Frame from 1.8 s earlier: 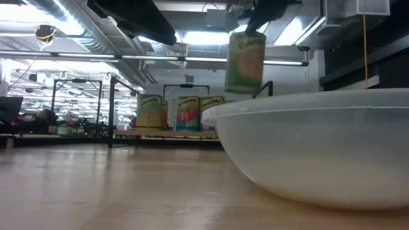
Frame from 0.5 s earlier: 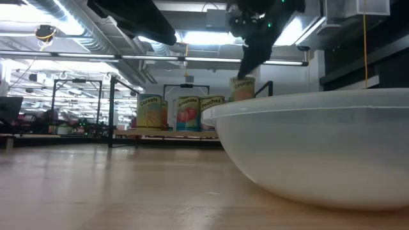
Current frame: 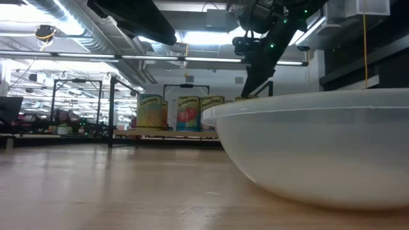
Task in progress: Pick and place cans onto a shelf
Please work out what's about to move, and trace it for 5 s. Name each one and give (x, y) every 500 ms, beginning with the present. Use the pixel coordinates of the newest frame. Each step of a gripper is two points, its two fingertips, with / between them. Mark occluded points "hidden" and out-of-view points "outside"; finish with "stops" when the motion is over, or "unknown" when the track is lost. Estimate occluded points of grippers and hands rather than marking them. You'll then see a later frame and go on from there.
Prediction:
robot's left gripper: (175, 39)/(173, 33) (175, 39)/(173, 33) (175, 39)/(173, 33) (178, 41)/(177, 36) outside outside outside outside (125, 23)/(122, 19) (116, 52)/(114, 49) (115, 60)/(113, 57)
robot's right gripper: (242, 98)/(242, 98) (241, 99)/(241, 99) (240, 99)/(241, 99) (237, 92)/(239, 92) (234, 32)/(235, 36) outside outside outside outside outside outside/(381, 6)

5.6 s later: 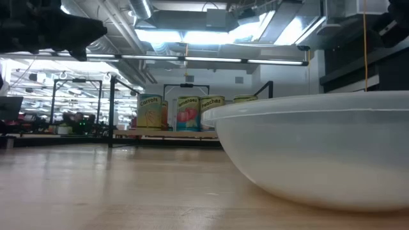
robot's left gripper: (106, 27)/(102, 23) (106, 34)/(103, 30) (108, 40)/(105, 36) (108, 43)/(105, 39) (108, 45)/(106, 41) (108, 44)/(106, 41) (109, 45)/(106, 42) (108, 44)/(107, 44) (107, 54)/(107, 54) stops
robot's right gripper: outside (388, 3)/(370, 16) (361, 28)/(347, 35) (330, 63)/(323, 67) (320, 63)/(316, 67) (320, 64)/(315, 67) stops

